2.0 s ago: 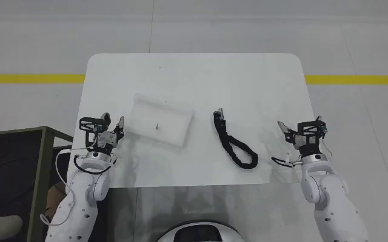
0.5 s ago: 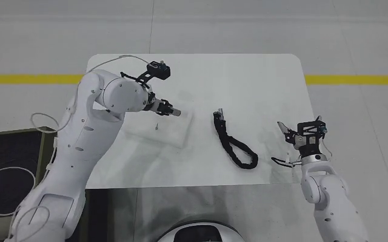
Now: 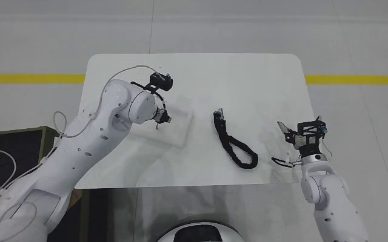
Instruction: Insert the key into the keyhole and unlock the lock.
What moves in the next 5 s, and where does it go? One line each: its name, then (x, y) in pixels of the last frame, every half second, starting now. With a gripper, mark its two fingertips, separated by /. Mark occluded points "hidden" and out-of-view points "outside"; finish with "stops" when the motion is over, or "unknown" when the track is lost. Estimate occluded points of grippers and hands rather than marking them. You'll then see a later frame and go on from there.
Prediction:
small silver key: (157, 126) (157, 126) hidden hidden (159, 103) (156, 106) stops
black sleeved chain lock: (234, 142) (234, 142) (234, 142) (234, 142) (234, 142) (234, 142) (234, 142) (229, 144) (226, 147) stops
robot's left gripper: (149, 109)/(172, 121) (154, 122)/(164, 126) (155, 124)/(160, 126) (155, 115)/(155, 115) (157, 96)/(158, 96) (152, 103)/(152, 103) stops
robot's right gripper: (278, 123)/(318, 118) (278, 123)/(318, 118) (278, 123)/(318, 118) (278, 123)/(318, 118) (278, 123)/(318, 118) (264, 126)/(300, 116) (226, 123)/(256, 107) (215, 134)/(244, 115) (209, 135)/(238, 124) (206, 139)/(235, 128) (211, 136)/(225, 128)

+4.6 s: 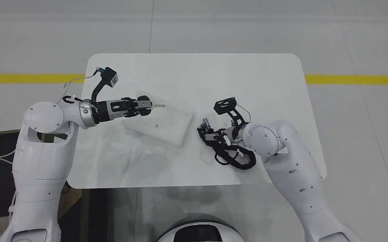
small silver key: (156, 106) (156, 106) (156, 106) (156, 106) (156, 106) (156, 106) (160, 106) (176, 104) (187, 111) (191, 114) (193, 117)
black sleeved chain lock: (226, 147) (225, 147) (225, 147) (228, 148) (232, 143) (219, 122) (223, 119) (211, 128) (210, 128) (209, 129) (207, 132)
robot's left gripper: (152, 103)/(152, 103) (152, 103)/(152, 103) (152, 103)/(152, 103) (152, 103)/(152, 103) (152, 103)/(152, 103) (152, 103)/(152, 103) (152, 103)/(152, 103) (170, 100)/(170, 100) (182, 109)/(182, 109) (186, 112)/(186, 112) (188, 114)/(188, 114)
robot's right gripper: (205, 139)/(233, 128) (210, 137)/(223, 130) (206, 138)/(218, 132) (213, 131)/(214, 131) (232, 127)/(233, 127) (229, 104)/(229, 104) (241, 100)/(240, 100) (220, 116)/(220, 116) (216, 119)/(216, 119) (215, 120)/(215, 120) (213, 122)/(213, 122)

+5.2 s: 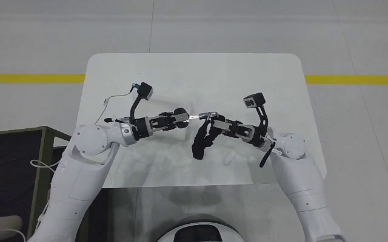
small silver key: (193, 117) (195, 117) (195, 118) (194, 117) (194, 115) (194, 114) (195, 114) (195, 116) (194, 117) (192, 113) (187, 105)
black sleeved chain lock: (206, 132) (206, 131) (207, 131) (208, 130) (209, 129) (211, 128) (210, 129) (209, 131) (209, 131) (217, 128) (222, 126)
robot's left gripper: (189, 115)/(189, 115) (191, 116)/(191, 116) (191, 117)/(191, 117) (190, 116)/(190, 116) (189, 116)/(190, 116) (189, 114)/(189, 114) (190, 114)/(190, 114) (190, 114)/(191, 114) (190, 114)/(190, 114) (193, 118)/(193, 118) (181, 101)/(181, 101)
robot's right gripper: (212, 124)/(212, 123) (211, 123)/(211, 123) (210, 123)/(210, 123) (213, 120)/(213, 120) (214, 119)/(213, 119) (219, 116)/(218, 116) (216, 119)/(216, 119) (215, 120)/(215, 120) (215, 120)/(215, 120) (220, 120)/(219, 120) (230, 112)/(229, 113)

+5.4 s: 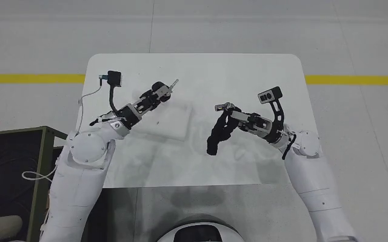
small silver key: (172, 86) (184, 101) (195, 115) (199, 118) stops
black sleeved chain lock: (222, 126) (221, 127) (220, 128) (218, 129) (216, 130) (216, 131) (215, 131) (215, 132) (214, 133) (213, 134) (218, 130)
robot's left gripper: (168, 86)/(168, 86) (184, 99)/(185, 99) (198, 122)/(198, 122) (193, 118)/(193, 118) (194, 119)/(194, 119) (195, 121)/(195, 121) (196, 121)/(196, 121) (195, 122)/(195, 122) (197, 124)/(197, 124) stops
robot's right gripper: (230, 114)/(229, 114) (231, 112)/(230, 112) (228, 115)/(227, 115) (223, 116)/(223, 117) (222, 119)/(221, 119) (221, 119)/(221, 120) (221, 120)/(221, 120) (220, 121)/(219, 121) (217, 124)/(217, 124) (218, 123)/(218, 123) (221, 119)/(221, 119)

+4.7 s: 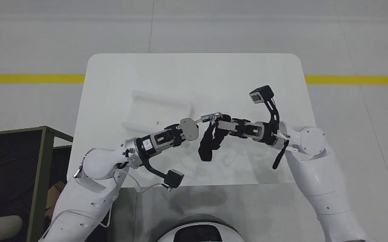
small silver key: (199, 121) (198, 116) (183, 102) (180, 96) (186, 109) (191, 121) (193, 123) (194, 122) stops
black sleeved chain lock: (213, 135) (221, 127) (227, 123) (223, 126) (220, 129) (217, 133) (214, 133) (214, 134) (213, 134) stops
robot's left gripper: (198, 126)/(198, 126) (196, 124)/(196, 124) (179, 107)/(179, 107) (174, 96)/(174, 97) (174, 93)/(174, 93) (184, 115)/(184, 115) (187, 117)/(187, 117) (188, 116)/(188, 116) (188, 115)/(188, 115) (190, 117)/(190, 117) (192, 117)/(192, 117)
robot's right gripper: (216, 125)/(216, 125) (226, 117)/(226, 117) (233, 112)/(233, 112) (230, 114)/(229, 114) (228, 114)/(228, 114) (223, 120)/(223, 120) (219, 123)/(219, 123) (219, 123)/(218, 123) (218, 124)/(218, 124) (218, 124)/(218, 124) (216, 126)/(215, 126)

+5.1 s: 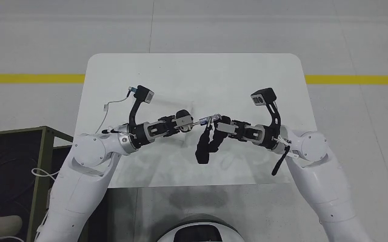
small silver key: (196, 123) (196, 123) (198, 122) (199, 122) (200, 122) (201, 124) (202, 126) (205, 125) (214, 116) (224, 111) (232, 107)
black sleeved chain lock: (211, 137) (210, 137) (214, 136) (216, 135) (216, 135) (217, 135) (218, 136) (219, 135) (222, 126) (228, 123) (230, 121)
robot's left gripper: (192, 117)/(192, 117) (194, 118)/(194, 118) (188, 120)/(184, 123) (193, 120)/(194, 122) (196, 122)/(196, 122) (199, 128)/(199, 129) (201, 127)/(201, 127) (202, 129)/(203, 130) (193, 115)/(204, 145) (187, 109)/(202, 153) (187, 109)/(202, 153)
robot's right gripper: (215, 127)/(215, 127) (215, 126)/(215, 126) (223, 120)/(222, 120) (221, 123)/(220, 123) (221, 123)/(220, 123) (222, 123)/(221, 123) (221, 123)/(221, 123) (221, 124)/(221, 125) (232, 111)/(232, 111) (238, 107)/(239, 107) (244, 111)/(249, 110)

